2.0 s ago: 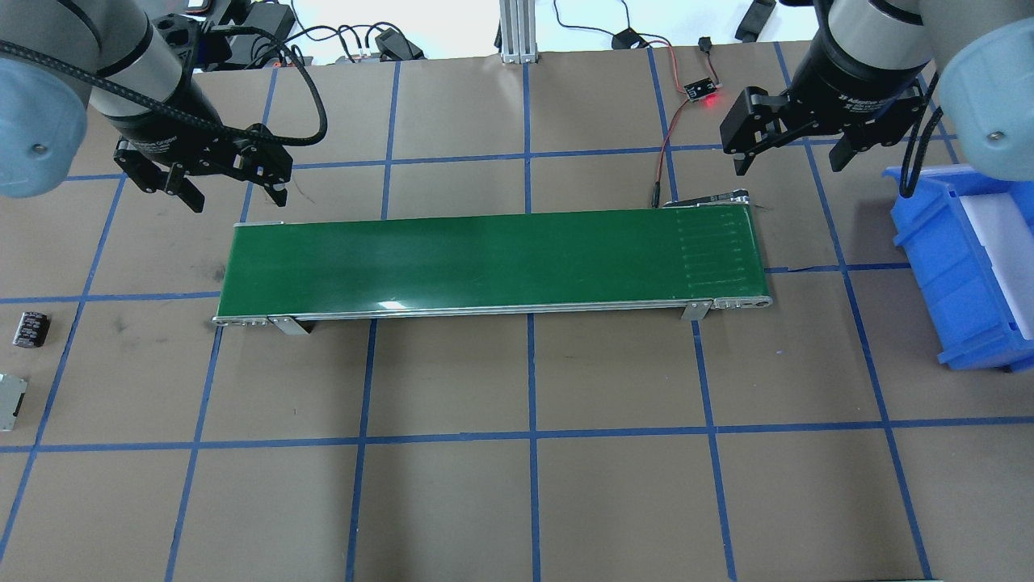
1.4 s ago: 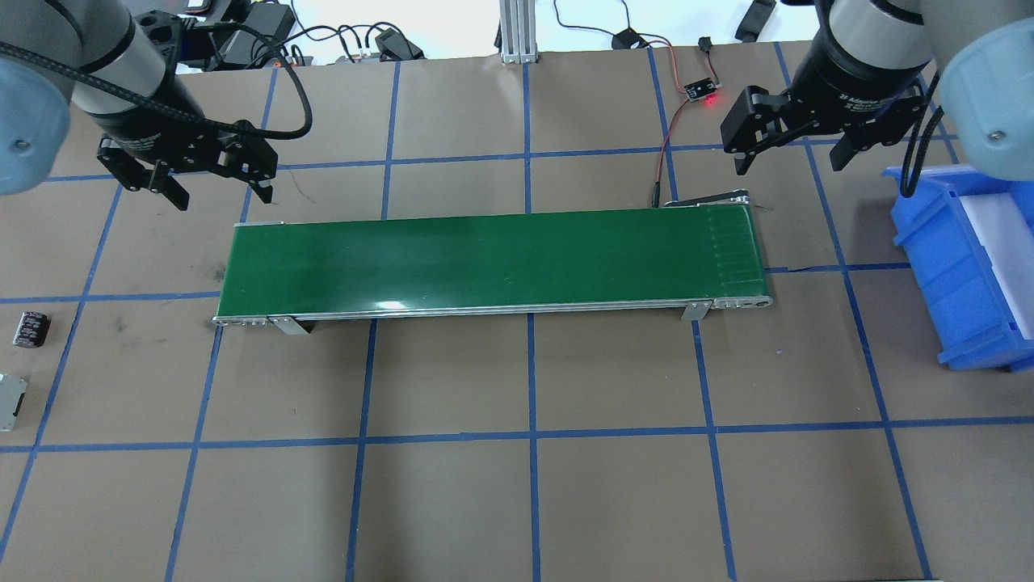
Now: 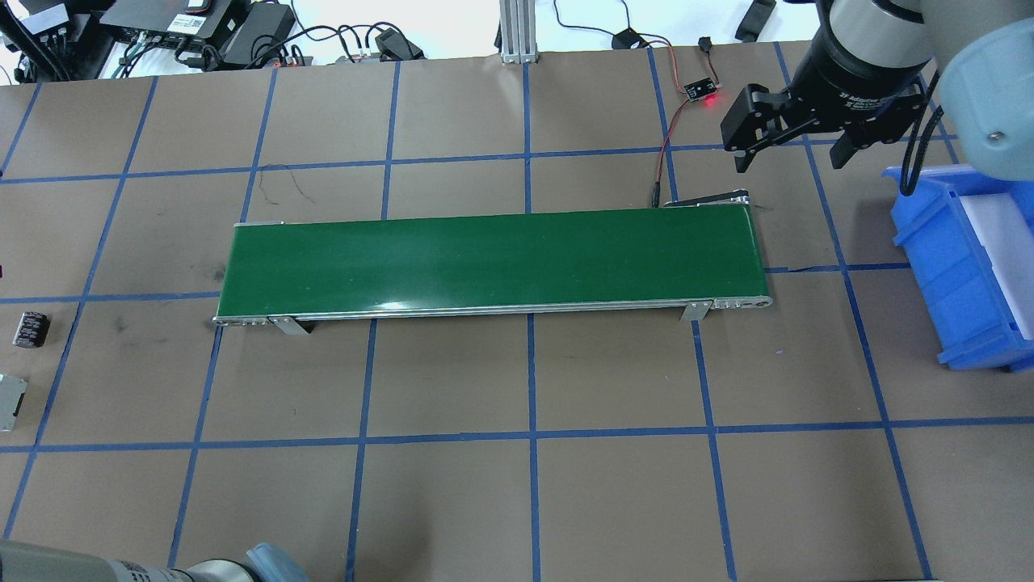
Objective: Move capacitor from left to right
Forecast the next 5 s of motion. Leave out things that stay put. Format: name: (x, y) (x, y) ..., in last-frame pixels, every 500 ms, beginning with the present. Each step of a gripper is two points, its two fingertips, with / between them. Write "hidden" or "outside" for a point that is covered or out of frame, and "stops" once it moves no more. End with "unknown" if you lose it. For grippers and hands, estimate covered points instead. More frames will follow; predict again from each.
dark cylindrical capacitor: (31, 330) (31, 330) (31, 330) (31, 330) (31, 330) (31, 330) (26, 330) (9, 315) (13, 287) (58, 279) (131, 276)
robot's left gripper: outside outside/(18, 302) outside/(10, 310) outside/(29, 313) outside/(51, 319) (10, 332)/(54, 325) (27, 333)/(47, 330) outside/(17, 315) (8, 278)/(33, 276) (57, 274)/(84, 273) (121, 278)/(146, 278)

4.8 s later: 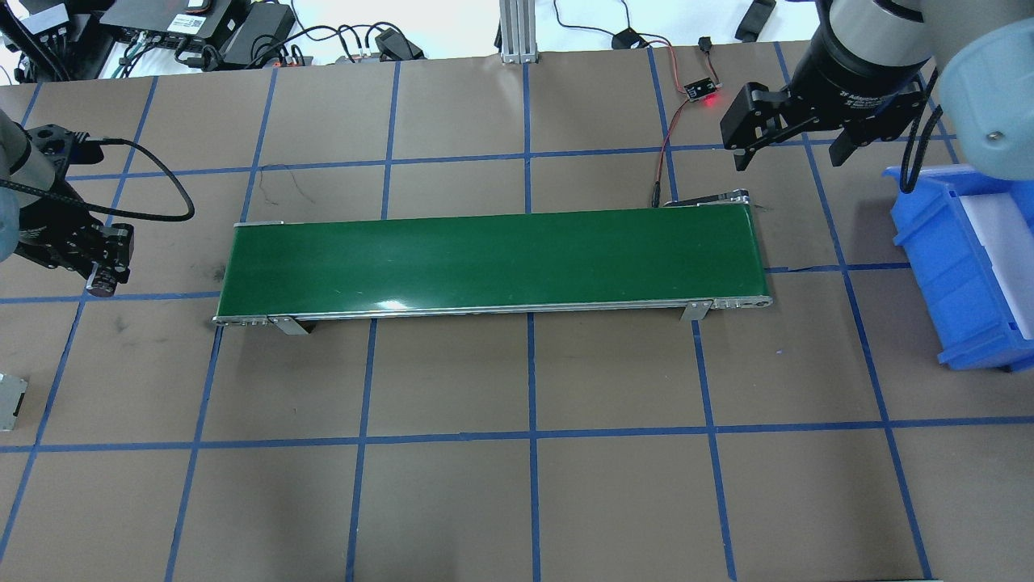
dark cylindrical capacitor: (102, 280) (185, 268) (250, 259) (271, 253) (276, 250) (276, 250) (283, 251) (299, 251) (334, 249) (366, 248) (383, 248)
robot's left gripper: (100, 280)/(126, 279) (183, 267)/(206, 269) (250, 259)/(271, 262) (270, 250)/(291, 251) (268, 252)/(290, 251) (268, 252)/(289, 250) (268, 254)/(293, 252) (247, 240)/(301, 236) (205, 160)/(273, 155) (184, 140)/(258, 136) (229, 189)/(301, 185)
robot's right gripper: (742, 162)/(830, 159) (742, 162)/(830, 158) (743, 163)/(831, 159) (744, 163)/(832, 159) (744, 163)/(832, 160) (744, 163)/(832, 160) (744, 163)/(832, 159) (744, 163)/(832, 159) (745, 165)/(832, 160) (752, 177)/(833, 170) (721, 201)/(793, 199)

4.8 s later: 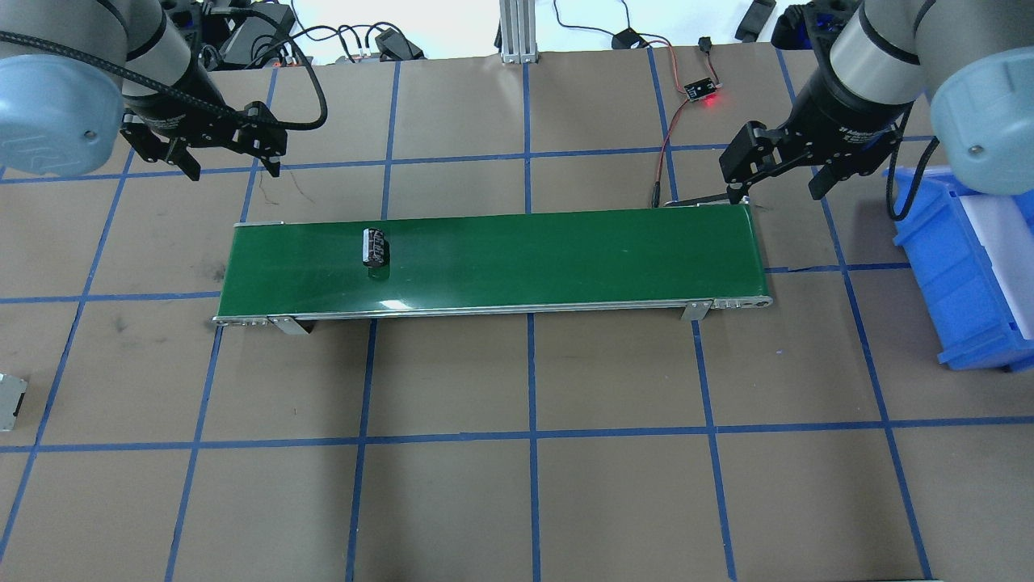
dark cylindrical capacitor: (375, 249) (398, 247) (422, 246) (452, 244) (476, 242) (503, 242) (529, 241) (553, 240) (577, 239) (601, 238) (624, 238)
robot's left gripper: (205, 177)/(278, 173) (259, 197)/(329, 193) stops
robot's right gripper: (735, 196)/(811, 192) (701, 202)/(768, 203) (680, 206)/(742, 209) (677, 207)/(736, 210) (671, 212)/(729, 215) (664, 219)/(719, 223) (657, 219)/(710, 225) (654, 220)/(707, 225) stops

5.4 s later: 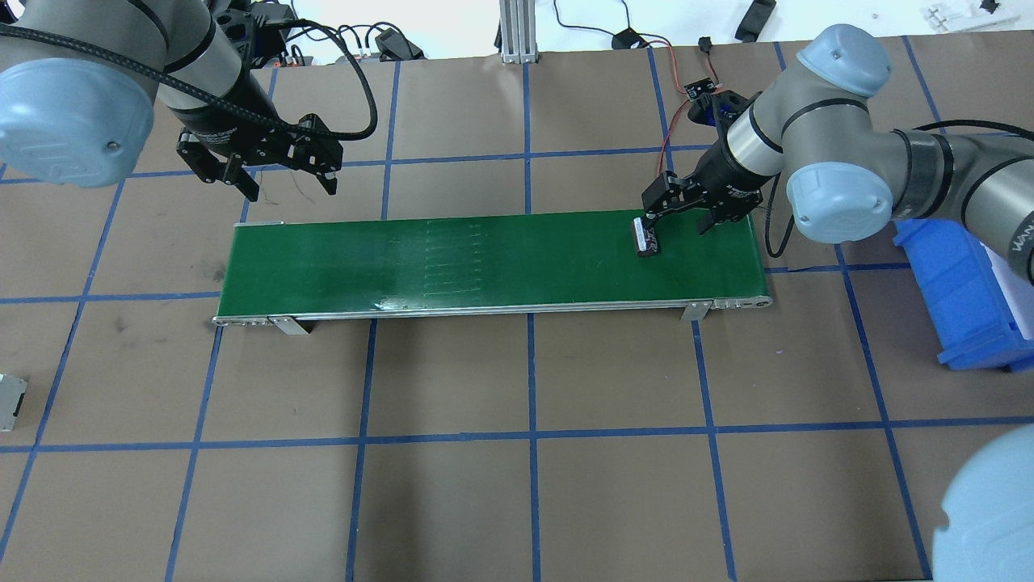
dark cylindrical capacitor: (646, 236) (670, 236) (675, 244) (700, 232) (781, 198) (939, 187) hidden hidden (1024, 266) (1001, 261) (986, 244)
robot's right gripper: (649, 222)/(698, 227) (649, 226)/(693, 230) (662, 232)/(681, 234) (679, 231)/(699, 232) (760, 180)/(785, 177) (916, 171)/(945, 165) outside outside (1009, 256)/(1031, 254) (993, 258)/(1014, 257) (982, 227)/(1012, 225)

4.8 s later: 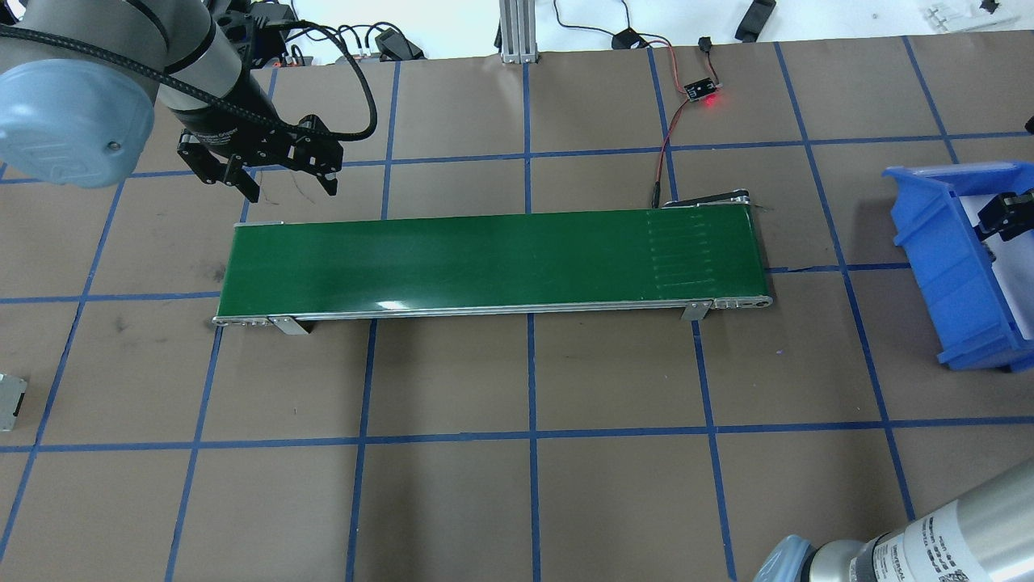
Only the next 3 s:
robot's right gripper: (984, 234)/(1006, 233) (1000, 205)/outside outside (1002, 124)/outside (845, 117)/(936, 127) (736, 135)/(825, 146) (691, 154)/(779, 164)

